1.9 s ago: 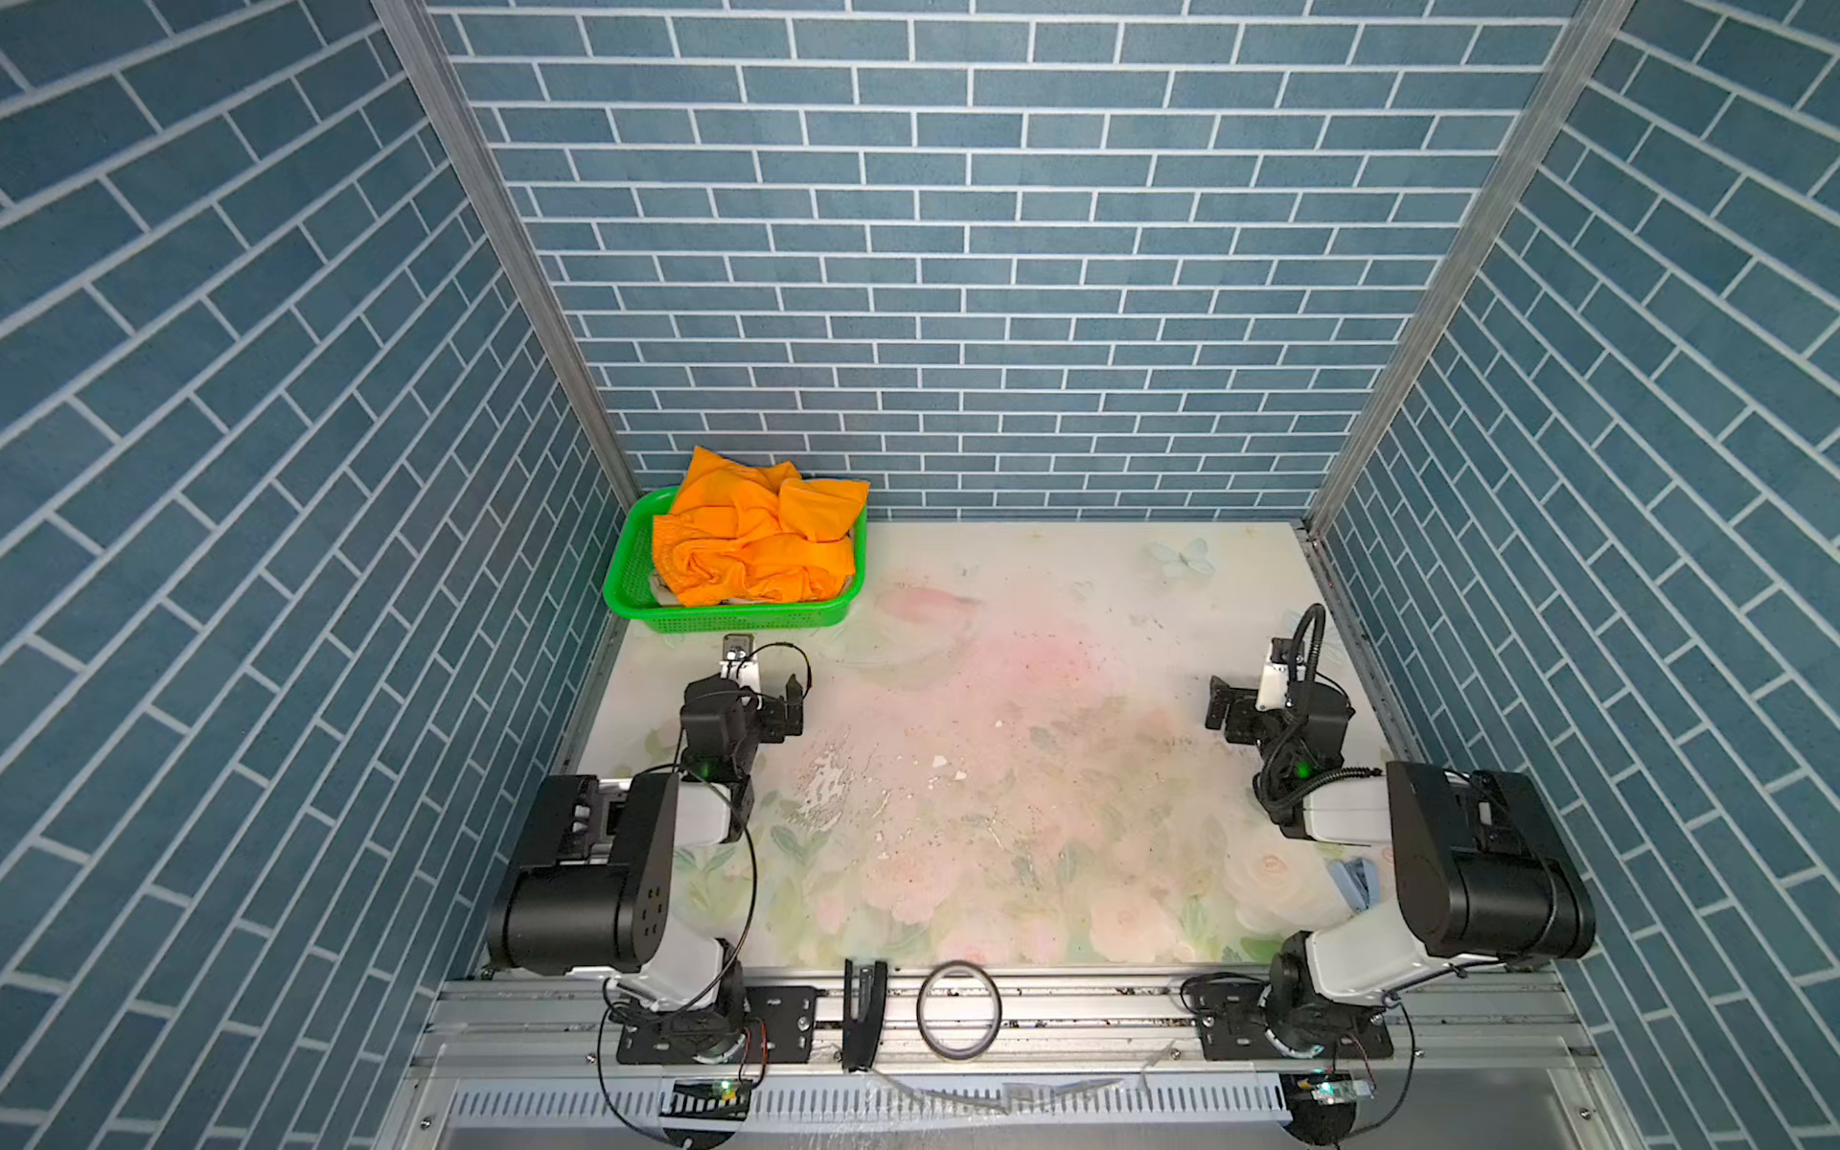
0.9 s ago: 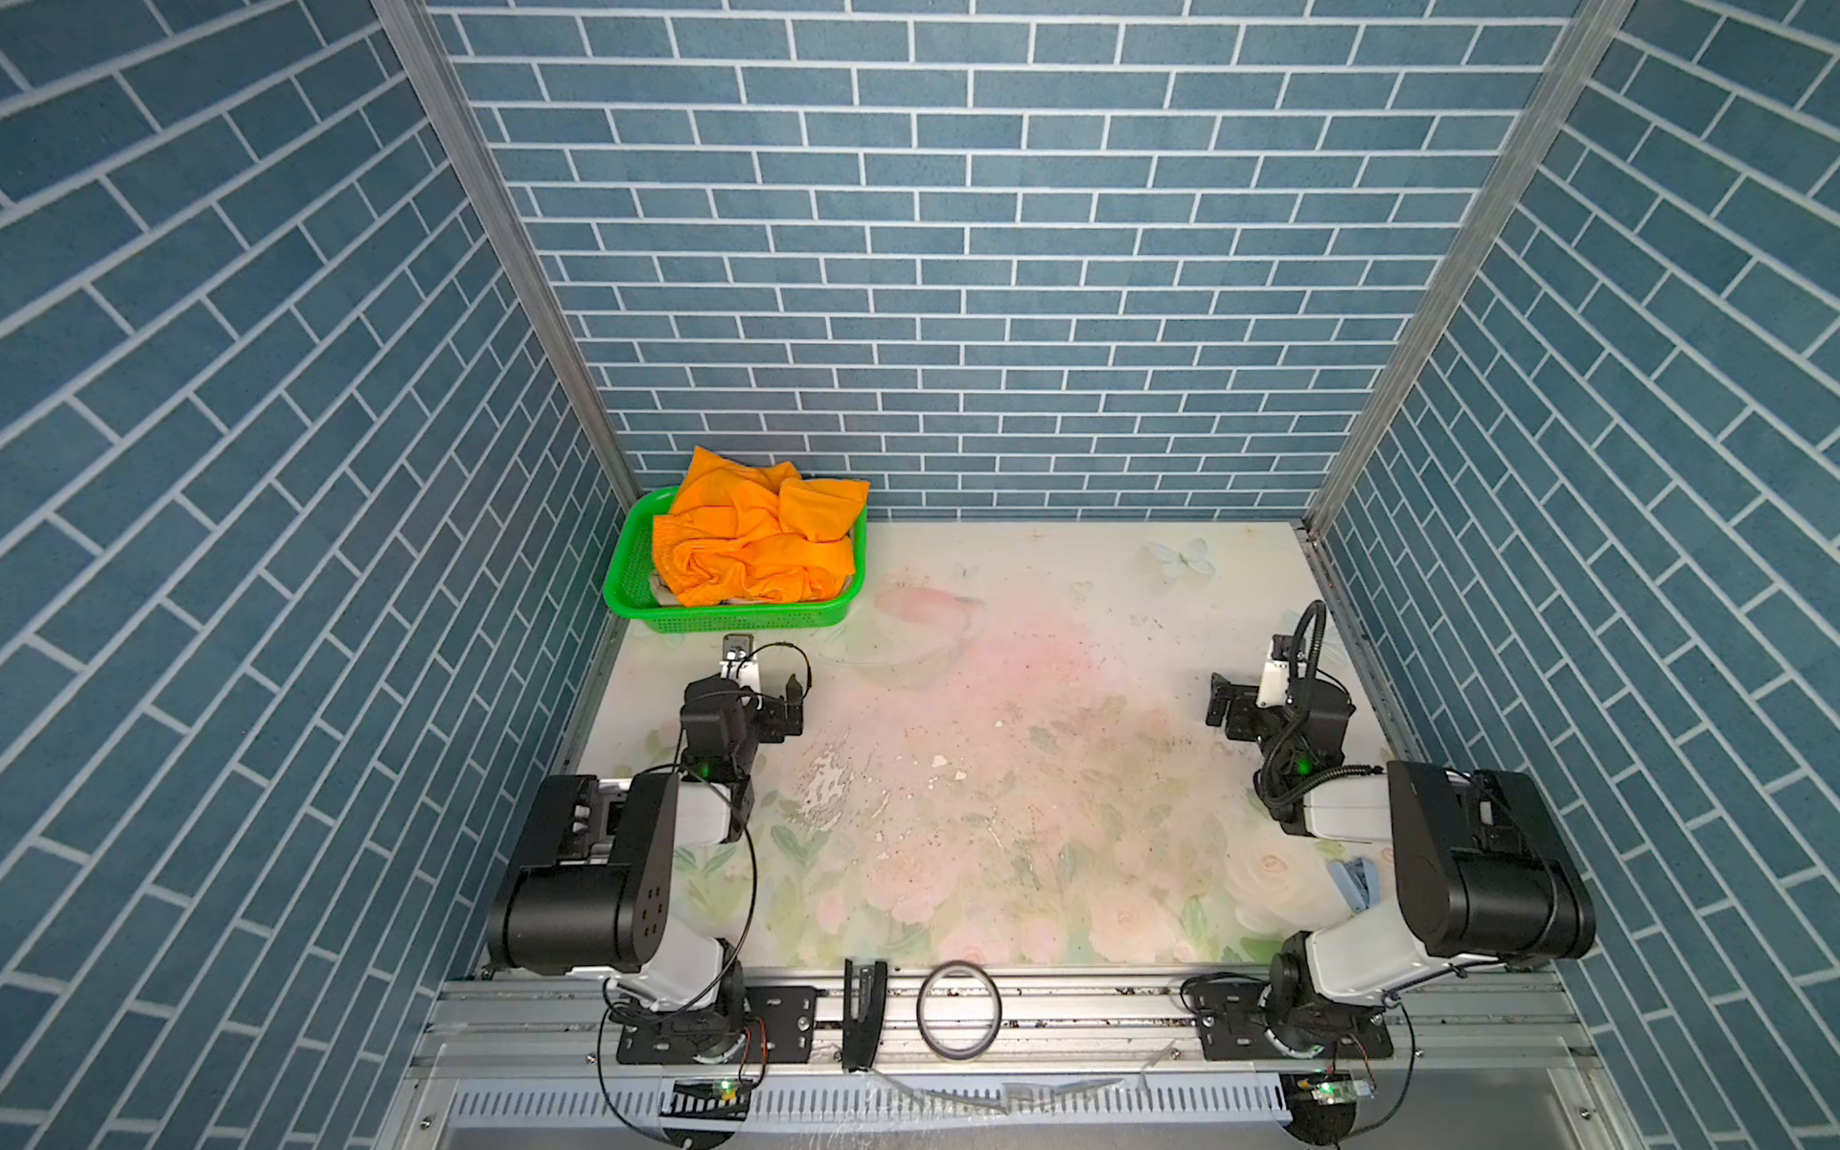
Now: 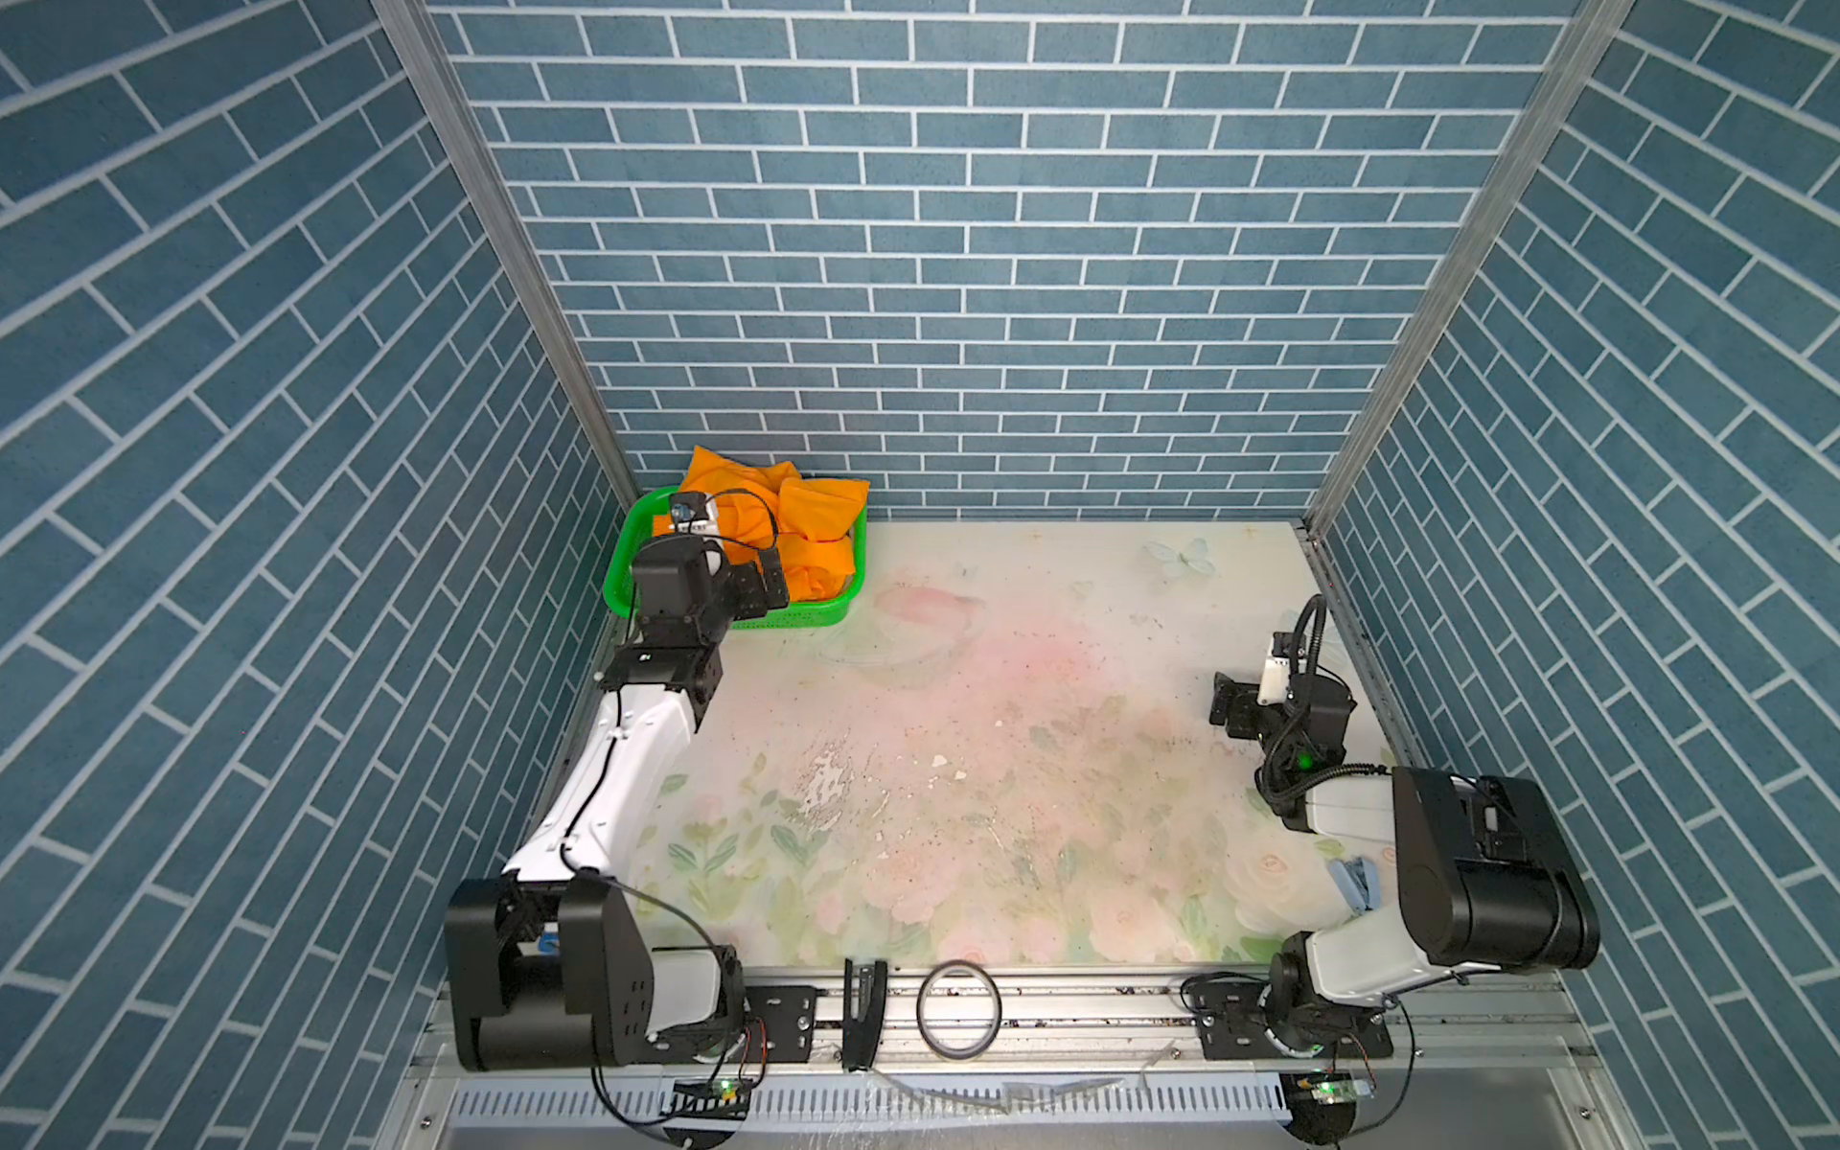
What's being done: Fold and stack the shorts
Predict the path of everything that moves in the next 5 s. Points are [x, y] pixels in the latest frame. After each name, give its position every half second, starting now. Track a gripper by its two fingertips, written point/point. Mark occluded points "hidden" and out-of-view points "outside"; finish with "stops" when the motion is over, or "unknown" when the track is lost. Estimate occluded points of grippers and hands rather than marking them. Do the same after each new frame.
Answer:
orange shorts: [756, 535] [756, 535] [756, 535] [789, 544] [932, 638] [977, 672] [975, 673] [975, 673] [984, 670] [1039, 670] [1049, 679]
robot's left gripper: [699, 565]/[774, 555] [749, 552]/[812, 549] [801, 541]/[802, 541] [805, 463]/[806, 463] [974, 503]/[975, 504] [972, 579]/[1028, 602] [726, 602]/[804, 594] [712, 671]/[788, 653] [740, 678]/[809, 660] [794, 677]/[862, 681] [864, 675]/[925, 714]
robot's right gripper: [1220, 677]/[1283, 683] [1220, 676]/[1281, 681] [1198, 640]/[1257, 633] [1167, 629]/[1219, 618] [1160, 610]/[1210, 594] [1099, 703]/[1149, 678] [950, 799]/[981, 745] [934, 772]/[964, 718] [967, 739]/[968, 738] [1029, 632]/[1031, 630] [1090, 609]/[1091, 609]

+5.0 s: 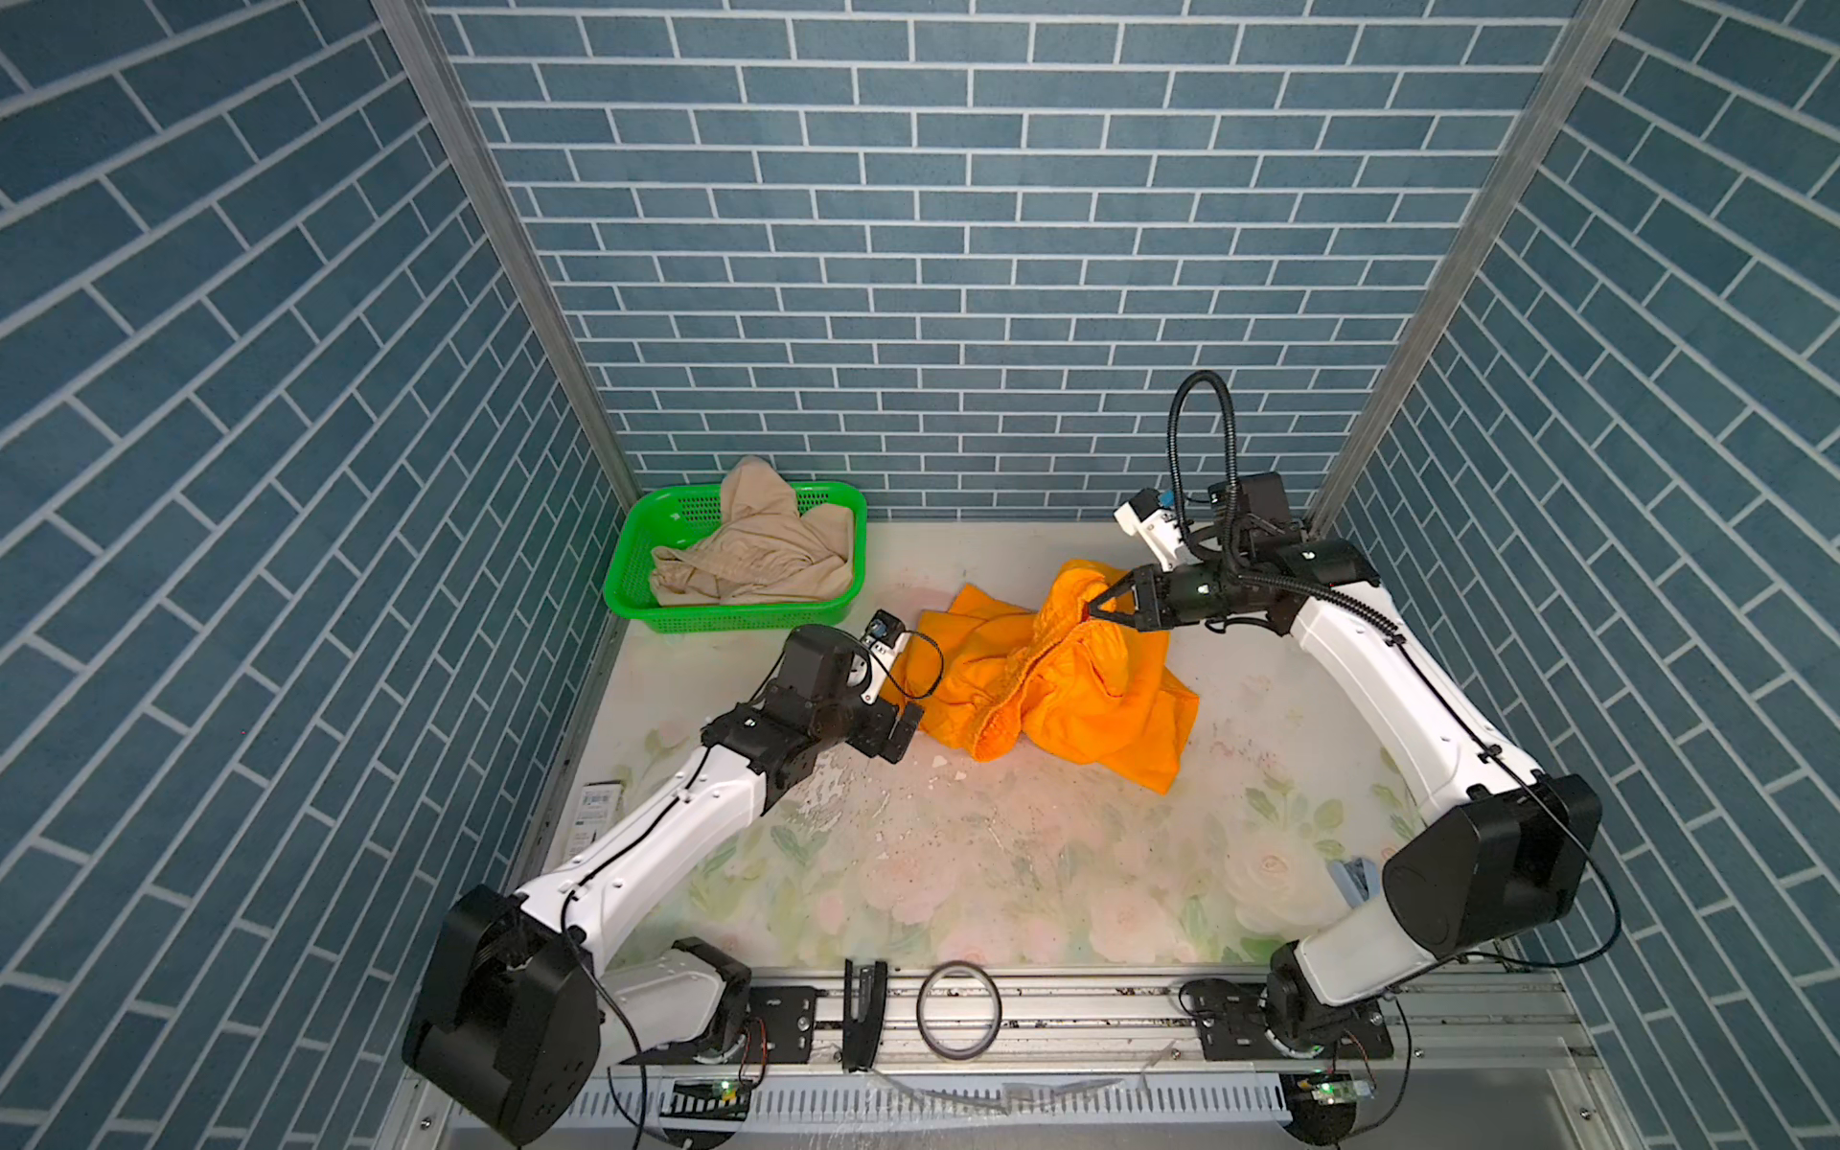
robot's left gripper: [858, 675]/[920, 712] [956, 732]/[999, 796] [957, 748]/[994, 802] [978, 736]/[979, 736] [981, 706]/[981, 707] [978, 769]/[978, 770] [982, 774]/[1009, 826] [1006, 769]/[1020, 812] [1000, 771]/[1001, 773] [957, 638]/[959, 639] [838, 541]/[841, 542]
robot's right gripper: [1089, 610]/[1091, 609] [1082, 609]/[1084, 610] [1082, 615]/[1084, 615] [1109, 630]/[1110, 630] [1139, 635]/[1141, 635] [1131, 676]/[1133, 676] [1125, 676]/[1127, 676] [1123, 676]/[1125, 676] [1130, 674]/[1133, 674] [1136, 632]/[1139, 631] [1195, 542]/[1197, 539]

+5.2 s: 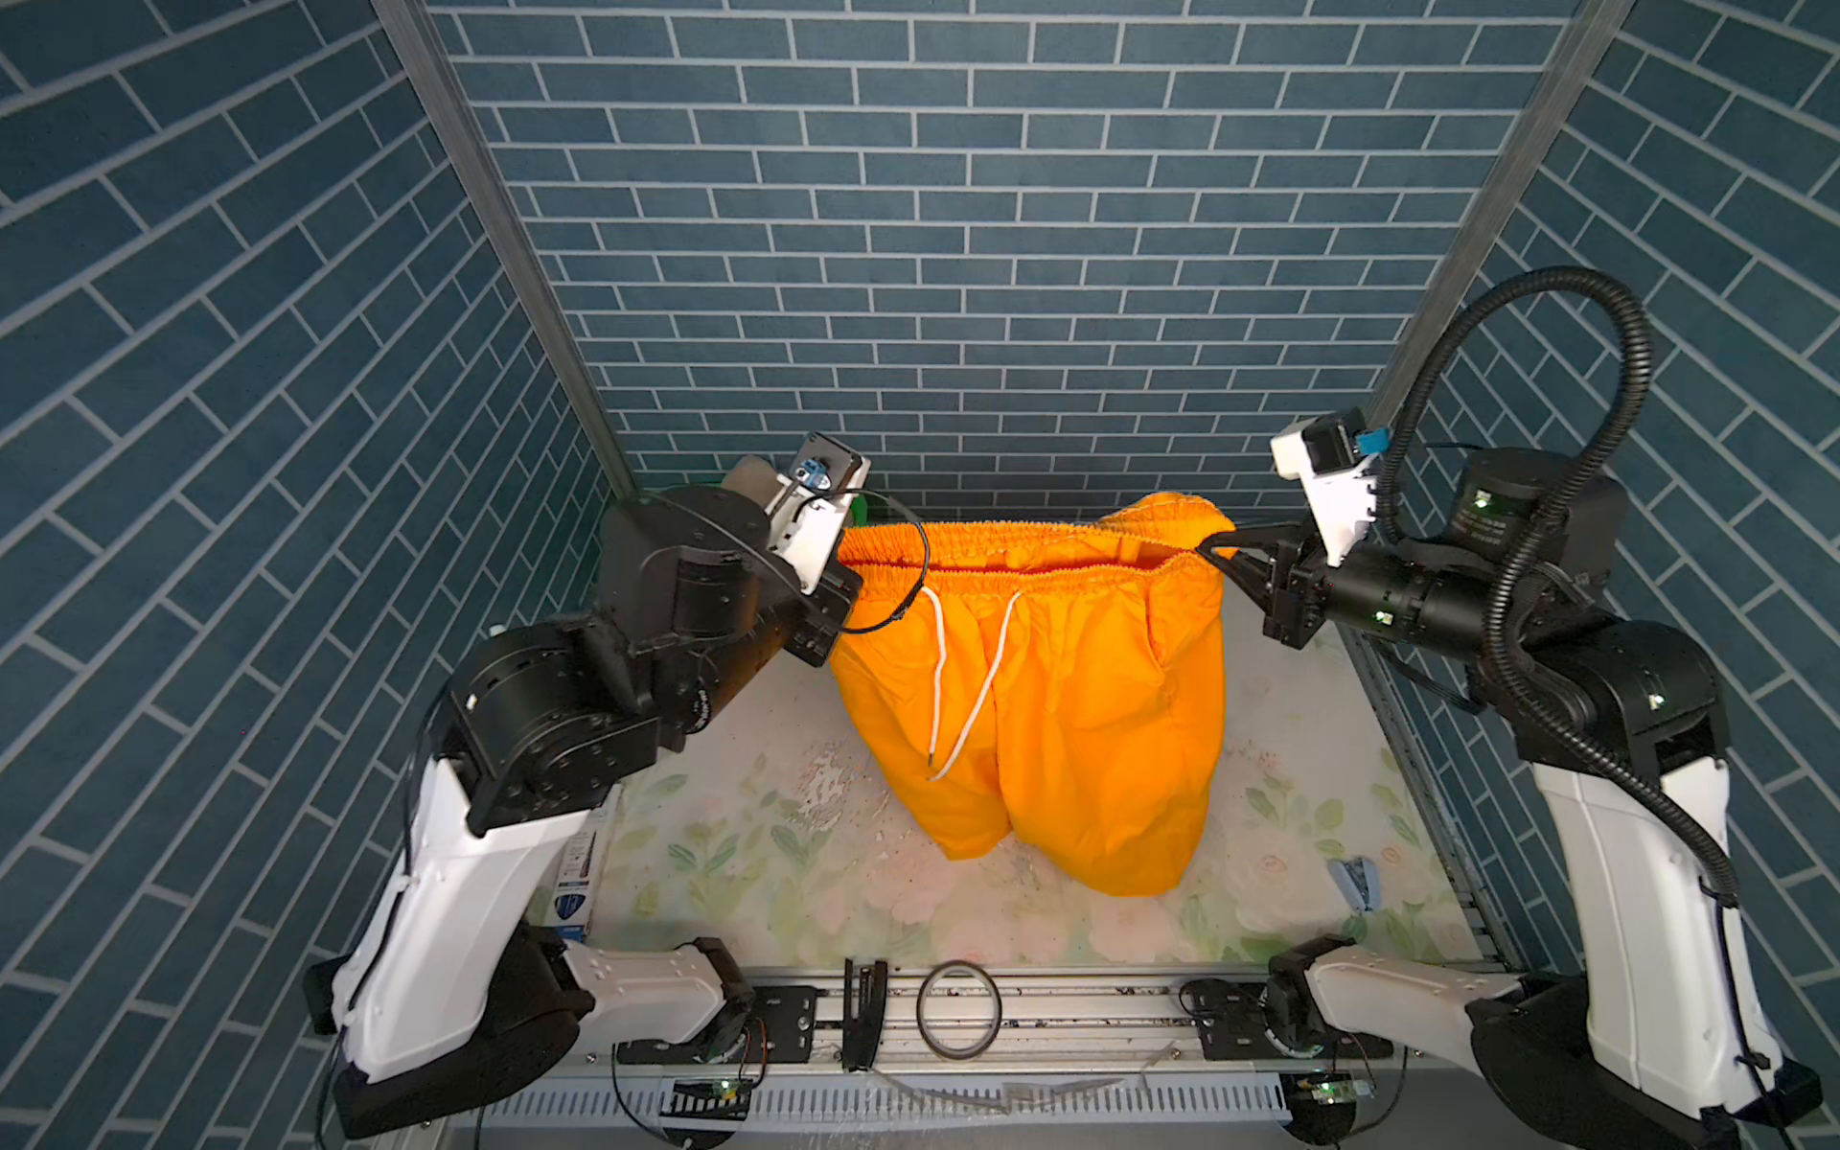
orange shorts: [1041, 684] [1030, 758] [1023, 788] [1019, 790] [1018, 791] [1018, 791] [1012, 748] [1022, 665] [1025, 696] [1062, 719] [1055, 717]
robot's left gripper: [833, 535]/[835, 536] [884, 648]/[886, 649] [885, 701]/[886, 702] [875, 698]/[876, 699] [868, 697]/[869, 697] [869, 699]/[870, 699] [858, 623]/[860, 624] [810, 555]/[812, 556] [806, 535]/[808, 536] [918, 510]/[919, 511] [936, 528]/[938, 529]
robot's right gripper: [1200, 535]/[1203, 532] [1119, 642]/[1121, 641] [1048, 652]/[1062, 647] [1026, 649]/[1054, 633] [1028, 663]/[1057, 648] [1017, 660]/[1024, 657] [1071, 585]/[1072, 584] [1211, 507]/[1213, 506] [1229, 516]/[1231, 515] [1196, 504]/[1198, 504] [1146, 528]/[1147, 528]

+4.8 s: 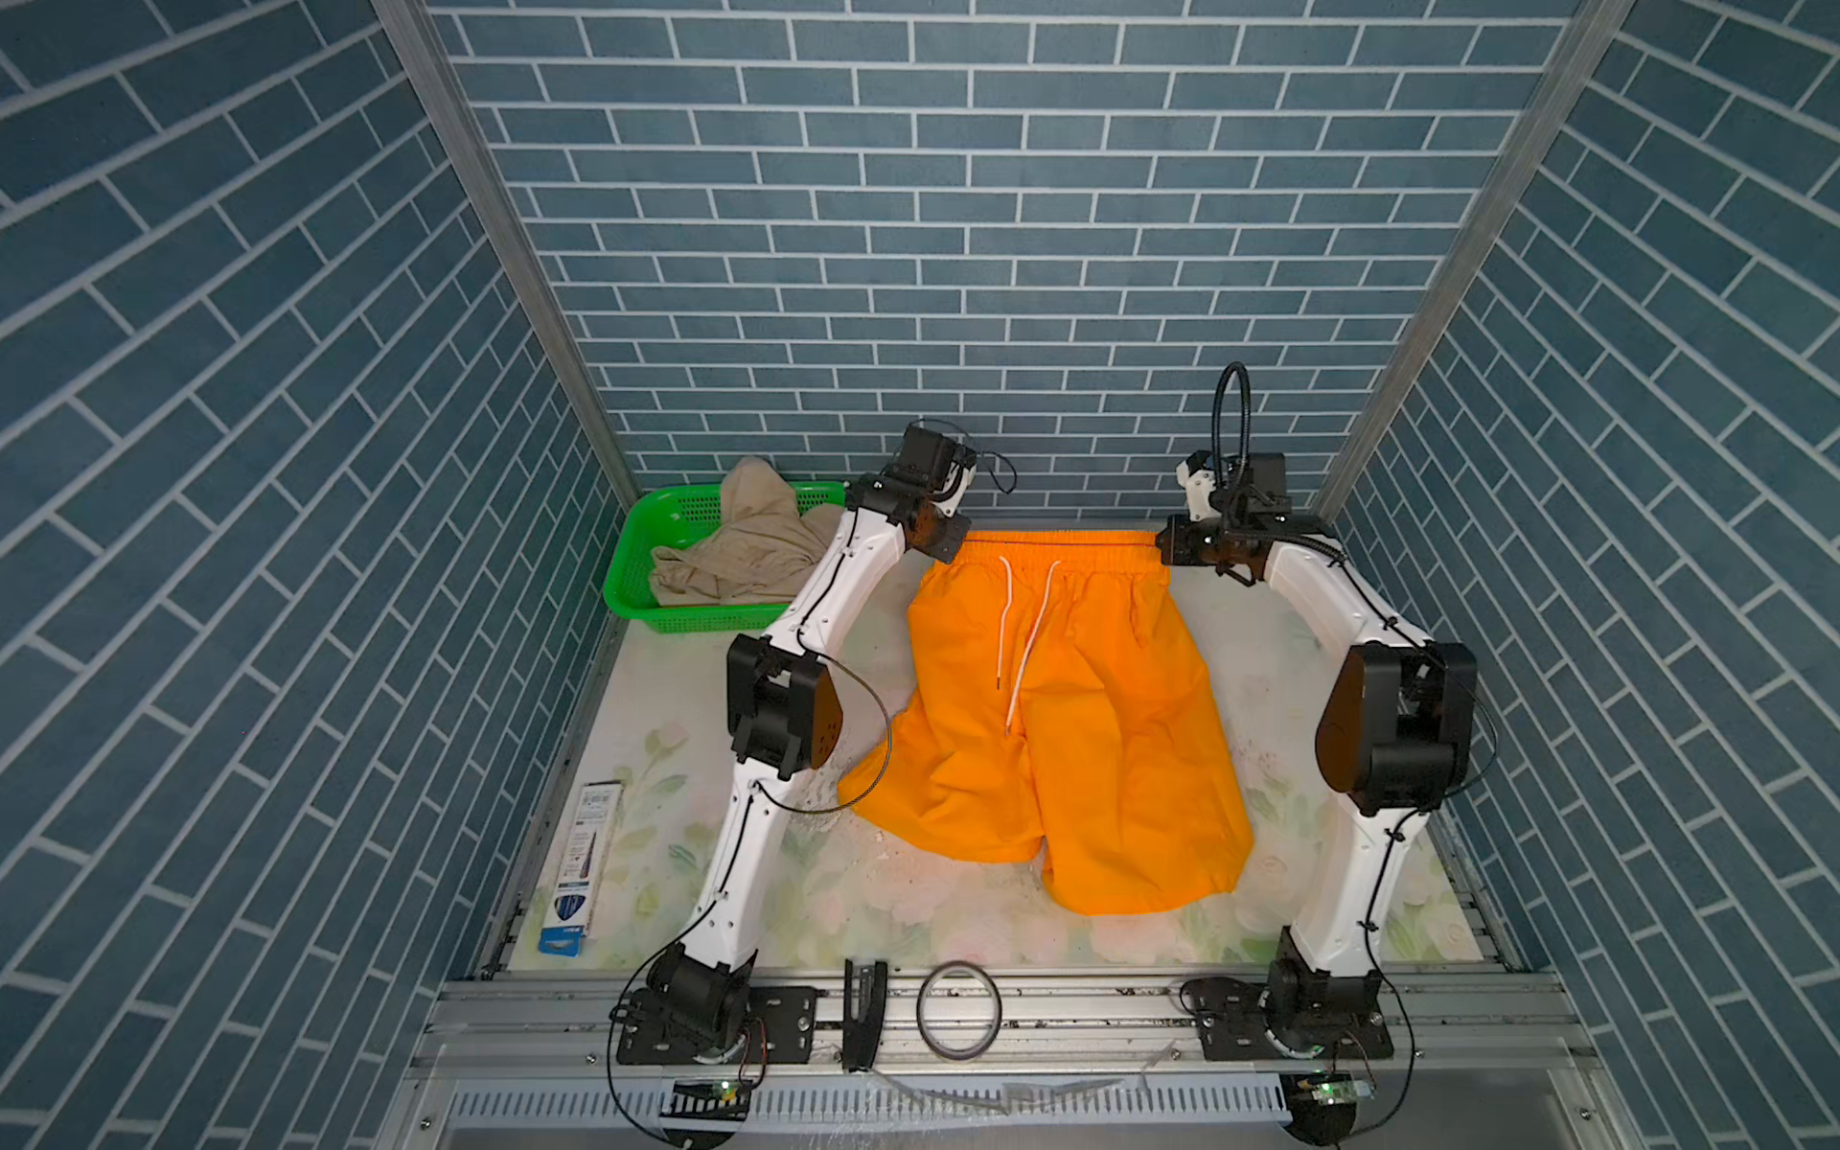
orange shorts: [1055, 722] [1055, 710] [1055, 710] [1055, 710] [1055, 710] [1053, 712] [1052, 715] [1052, 716] [1054, 714] [1051, 698] [1043, 686]
robot's left gripper: [938, 532]/[939, 533] [895, 517]/[943, 539] [849, 550]/[916, 568] [824, 635]/[893, 649] [838, 618]/[904, 631] [881, 587]/[940, 605] [906, 570]/[961, 590] [918, 564]/[970, 583] [959, 585]/[961, 586] [918, 617]/[920, 617] [875, 691]/[894, 690]
robot's right gripper: [1162, 540]/[1163, 540] [1125, 525]/[1145, 528] [1073, 602]/[1109, 596] [1039, 788]/[1083, 777] [1028, 804]/[1074, 792] [1068, 823]/[1071, 822] [1052, 815]/[1085, 812] [1034, 811]/[1068, 808] [1050, 807]/[1052, 807] [1123, 777]/[1124, 777] [1131, 704]/[1154, 704]

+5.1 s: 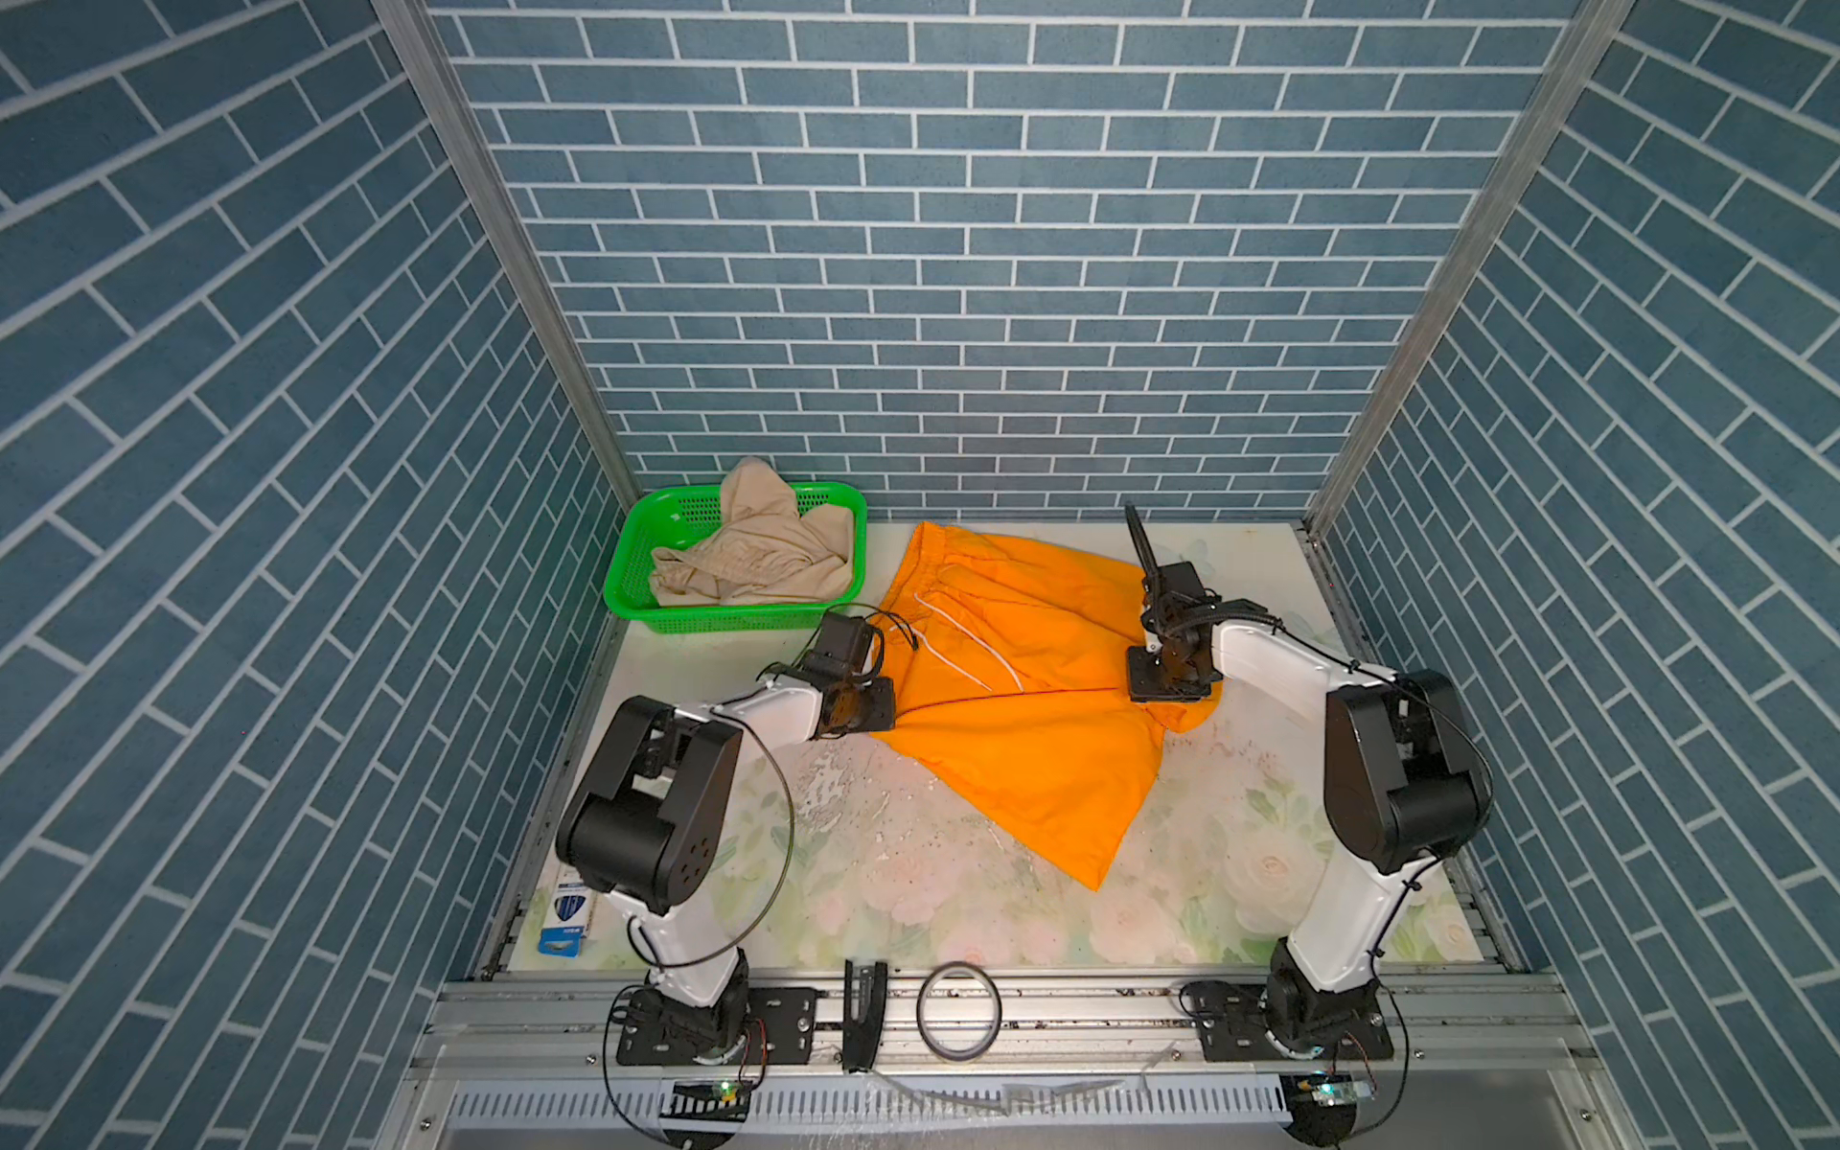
robot's left gripper: [866, 707]/[894, 705] [813, 699]/[878, 692] [829, 665]/[891, 664] [839, 674]/[892, 675] [865, 680]/[872, 681] [851, 699]/[871, 698] [803, 692]/[860, 686] [820, 700]/[868, 694] [849, 709]/[851, 709] [820, 738]/[873, 728] [794, 693]/[855, 677]
robot's right gripper: [1130, 691]/[1160, 691] [1185, 728]/[1218, 739] [1165, 739]/[1185, 749] [1150, 732]/[1167, 740] [1170, 742]/[1171, 742] [1225, 745]/[1233, 748] [1168, 757]/[1196, 769] [1144, 753]/[1169, 766] [1163, 753]/[1164, 753] [1183, 769]/[1213, 777] [1177, 778]/[1215, 792]

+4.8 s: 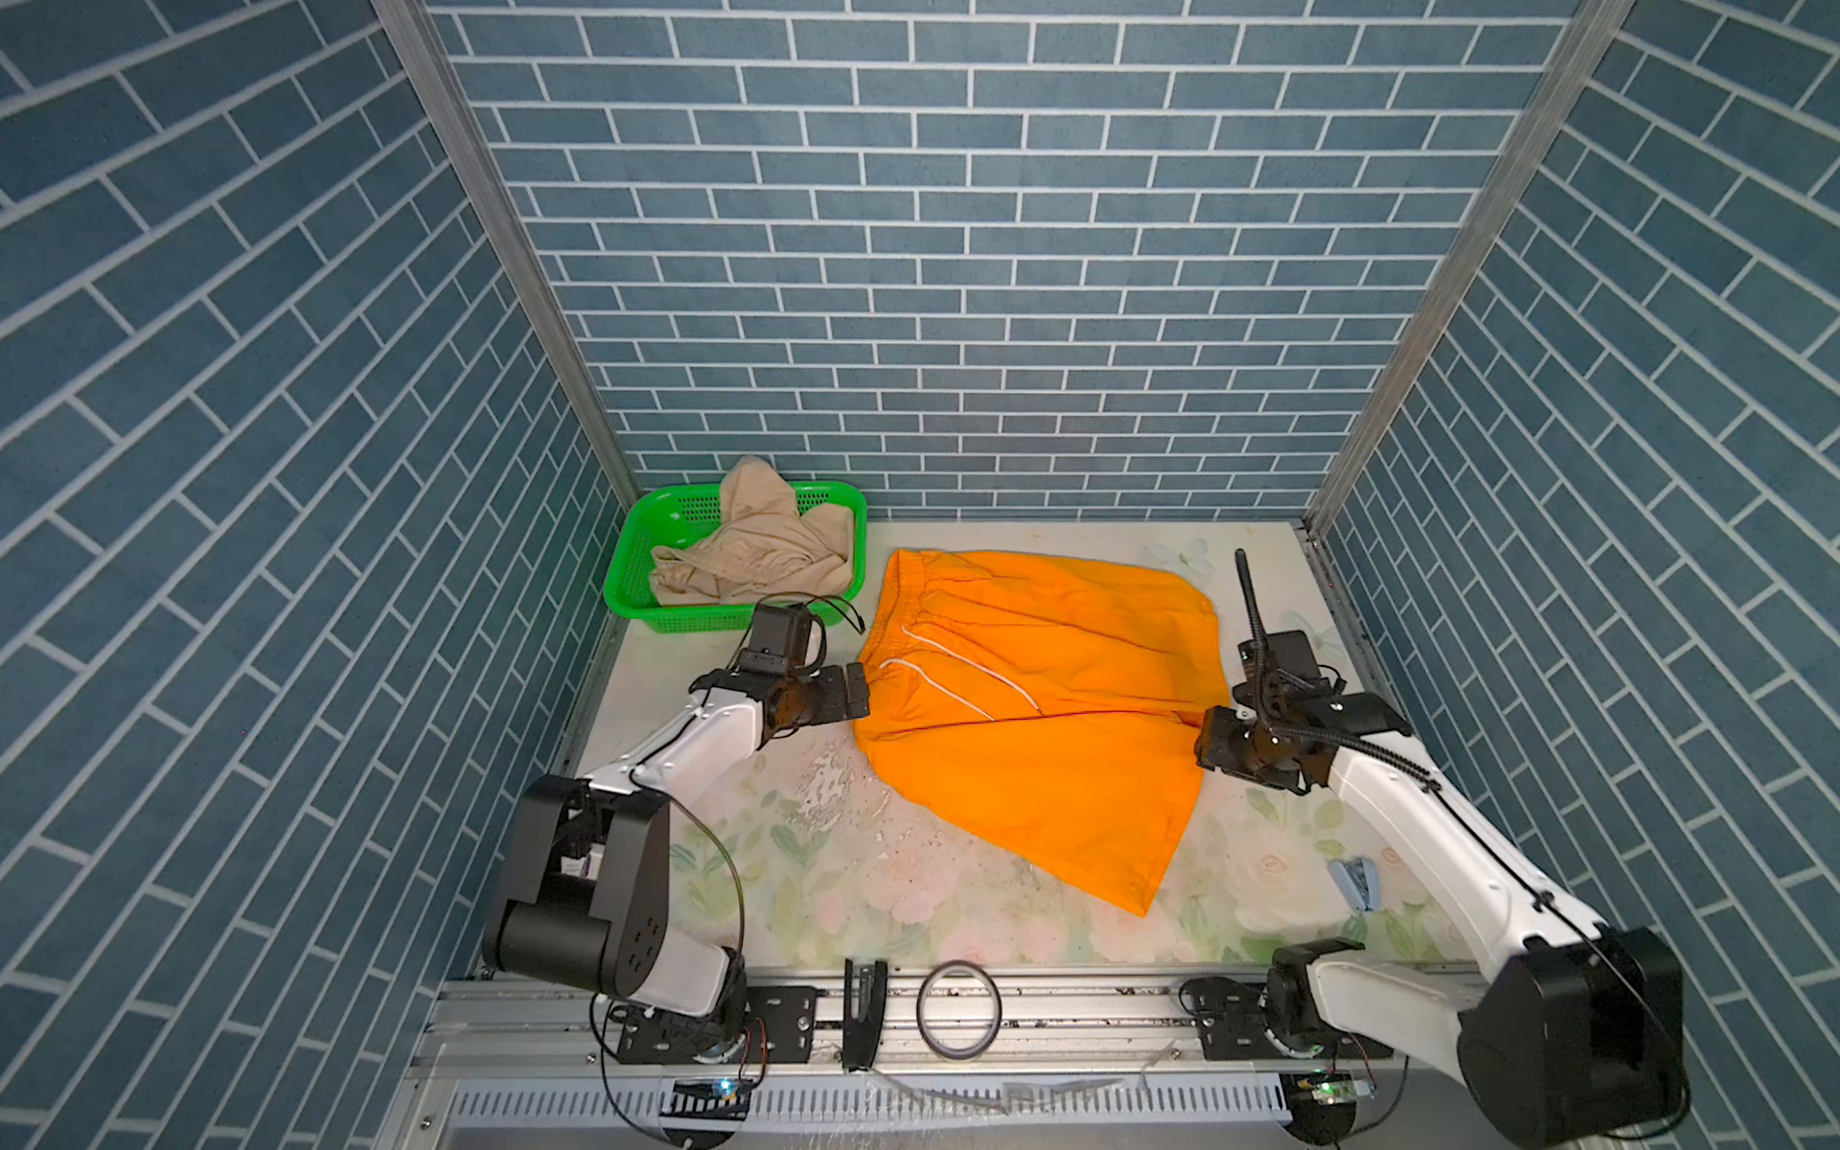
robot's left gripper: [802, 706]/[866, 695] [807, 704]/[858, 690] [819, 706]/[861, 695] [814, 707]/[867, 693] [837, 705]/[861, 698] [847, 711]/[848, 711] [832, 694]/[834, 694] [801, 723]/[803, 723] [793, 751]/[795, 751] [792, 722]/[794, 721] [795, 711]/[797, 711]
robot's right gripper: [1198, 751]/[1237, 763] [1151, 856]/[1191, 868] [1121, 892]/[1160, 901] [1129, 893]/[1130, 893] [1130, 886]/[1132, 886] [1146, 876]/[1148, 876] [1212, 809]/[1214, 810] [1259, 785]/[1261, 785] [1233, 712]/[1235, 712] [1176, 634]/[1178, 634] [1155, 616]/[1156, 615]

